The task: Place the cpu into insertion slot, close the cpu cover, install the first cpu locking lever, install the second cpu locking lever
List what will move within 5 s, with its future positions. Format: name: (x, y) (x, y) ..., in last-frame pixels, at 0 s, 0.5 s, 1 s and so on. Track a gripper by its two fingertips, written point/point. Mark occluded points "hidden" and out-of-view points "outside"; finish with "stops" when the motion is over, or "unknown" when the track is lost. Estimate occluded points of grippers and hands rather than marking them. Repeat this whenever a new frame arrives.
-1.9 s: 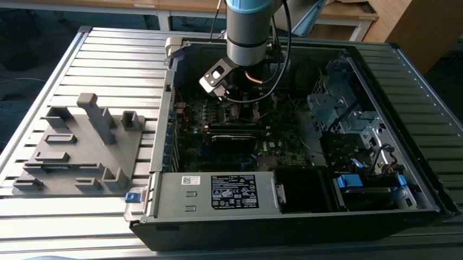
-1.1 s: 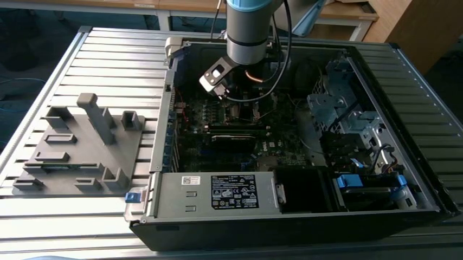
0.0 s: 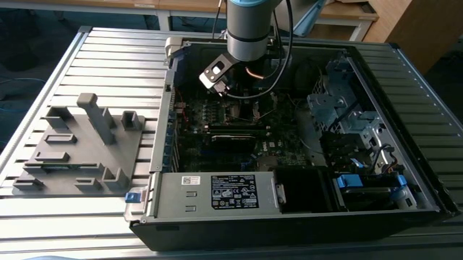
gripper: (245, 120)/(243, 105) (244, 119)/(243, 106) (244, 116)/(243, 110) (244, 114)/(244, 113) stops

